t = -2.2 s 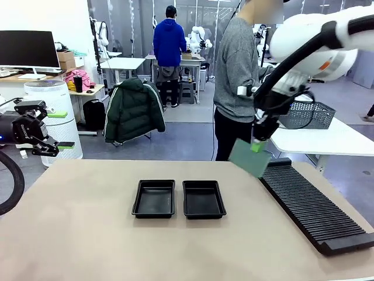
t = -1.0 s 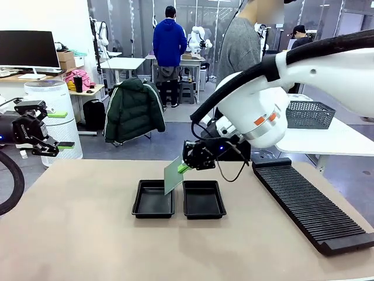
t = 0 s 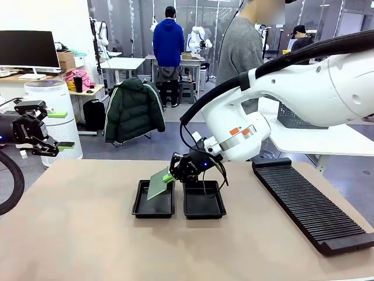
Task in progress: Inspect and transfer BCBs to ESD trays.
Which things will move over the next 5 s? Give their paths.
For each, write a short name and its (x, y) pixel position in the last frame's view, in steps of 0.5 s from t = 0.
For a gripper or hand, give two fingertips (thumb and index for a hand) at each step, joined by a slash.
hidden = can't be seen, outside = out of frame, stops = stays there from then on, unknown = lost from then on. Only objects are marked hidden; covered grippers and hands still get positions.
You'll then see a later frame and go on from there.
green circuit board: (158, 184) (154, 188) (152, 191) (151, 194) (151, 196) (153, 199) (155, 203) stops
green circuit board: hidden hidden hidden hidden hidden (314, 138) (311, 163) (306, 191) stops
hand on the left: outside outside outside outside (243, 112)/(245, 117) (235, 116)/(235, 121) outside outside outside outside outside
hand on the right: outside outside outside outside outside (316, 128)/(319, 132) (313, 152)/(315, 157) (309, 181)/(312, 185) (310, 183)/(313, 187) (307, 182)/(320, 187) (302, 170)/(329, 177)
robot's right gripper: (165, 180)/(164, 180) (160, 185)/(160, 185) (158, 188)/(158, 188) (157, 191)/(157, 190) (157, 191)/(157, 190) (160, 194)/(155, 190) (166, 199)/(154, 191) (170, 194)/(149, 185) (171, 188)/(146, 182) (173, 187)/(148, 181) (173, 186)/(148, 181)

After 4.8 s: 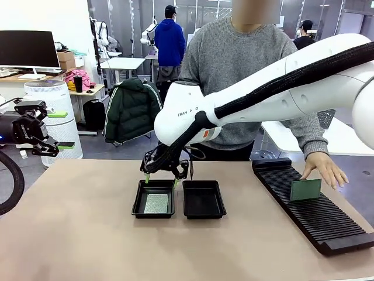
hand on the left: outside outside (216, 144)/(213, 148) (211, 148)/(206, 154) (235, 145)/(232, 150) outside outside outside outside outside outside
hand on the right: (302, 179)/(330, 185) (302, 157)/(327, 165) outside outside outside outside outside outside outside outside outside
robot's left gripper: (66, 117)/(74, 144) (66, 117)/(74, 144) (66, 117)/(74, 144) (66, 117)/(74, 144) (86, 120)/(87, 145) (117, 133)/(105, 153) (139, 152)/(120, 164) (149, 169)/(126, 174) (150, 173)/(126, 176) (148, 185)/(125, 186) (147, 189)/(124, 189)
robot's right gripper: (173, 186)/(148, 181) (173, 186)/(148, 181) (173, 186)/(148, 181) (173, 185)/(148, 180) (181, 172)/(155, 164) (198, 164)/(173, 152) (214, 158)/(191, 143) (226, 157)/(206, 140) (233, 159)/(214, 143) stops

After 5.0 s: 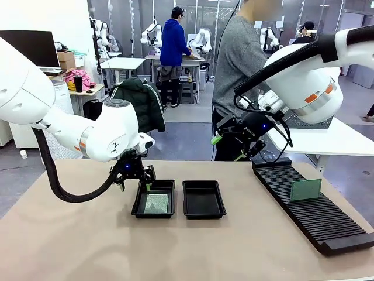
green circuit board: (157, 204) (157, 204) (157, 204) (157, 204) (155, 204) (152, 203) (140, 199) (117, 198) (83, 204) (69, 206) (60, 208)
black plastic tray: (154, 199) (154, 199) (154, 199) (154, 199) (152, 199) (150, 198) (137, 193) (113, 193) (78, 197) (63, 199) (54, 201)
robot's left gripper: (147, 189)/(124, 189) (146, 193)/(127, 192) (143, 197)/(130, 196) (140, 198)/(134, 198) (138, 198)/(137, 198) (138, 198)/(137, 198) (127, 189)/(126, 189) (100, 188)/(100, 188) (68, 193)/(67, 193) (46, 195)/(45, 195) (50, 197)/(33, 198)

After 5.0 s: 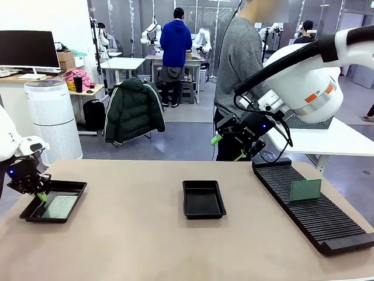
robot's left gripper: (50, 197)/(33, 198) (50, 196)/(27, 199) (48, 190)/(23, 194) (46, 175)/(20, 180) (46, 167)/(19, 171) stops
robot's right gripper: (233, 159)/(213, 143) (233, 159)/(213, 143) (233, 159)/(213, 143) (233, 159)/(213, 143) (233, 159)/(213, 143) (233, 159)/(213, 143) (233, 159)/(213, 143) (249, 148)/(228, 135) (289, 120)/(265, 110) (324, 111)/(298, 104) (333, 111)/(313, 108)

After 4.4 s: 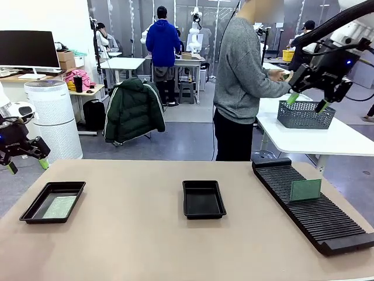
hand on the left: (292, 72)/(295, 76) (291, 74)/(295, 78) (290, 76)/(294, 80) (290, 77)/(294, 82) (285, 79)/(288, 85) (280, 81)/(283, 87) (276, 85)/(279, 89) (269, 80)/(272, 84) (283, 87)/(286, 91) (298, 94)/(300, 99) outside
hand on the right: (284, 71)/(286, 76) (283, 73)/(286, 77) (282, 75)/(285, 79) (282, 77)/(284, 80) outside outside (280, 88)/(285, 91) (269, 81)/(272, 85) (266, 79)/(270, 83) (266, 79)/(269, 82) outside
robot's right gripper: (318, 112)/(292, 104) (333, 111)/(310, 106) (331, 114)/(324, 117) (325, 112)/(336, 120) (323, 111)/(347, 121) (322, 111)/(347, 121) (320, 117)/(344, 126) (313, 137)/(336, 146) (304, 155)/(326, 165) (299, 167)/(320, 176) (299, 177)/(320, 186)

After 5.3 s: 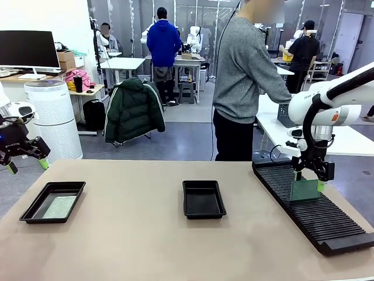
hand on the left: outside outside (304, 81)/(307, 86) (296, 73)/(297, 78) (293, 77)/(295, 82) (285, 85)/(287, 90) (285, 83)/(290, 88) (290, 78)/(293, 85) (297, 76)/(297, 83) (301, 82)/(299, 86) (301, 83)/(299, 87)
hand on the right: outside outside outside outside outside (290, 77)/(296, 71) (290, 77)/(296, 72) (286, 75)/(289, 76) (283, 71)/(287, 78) (276, 77)/(279, 84) (275, 77)/(279, 84)
robot's right gripper: (299, 181)/(319, 191) (299, 185)/(314, 193) (300, 185)/(310, 191) (303, 188)/(308, 192) (303, 187)/(307, 190) (304, 188)/(308, 191) (304, 189)/(308, 192) (306, 191)/(308, 192) stops

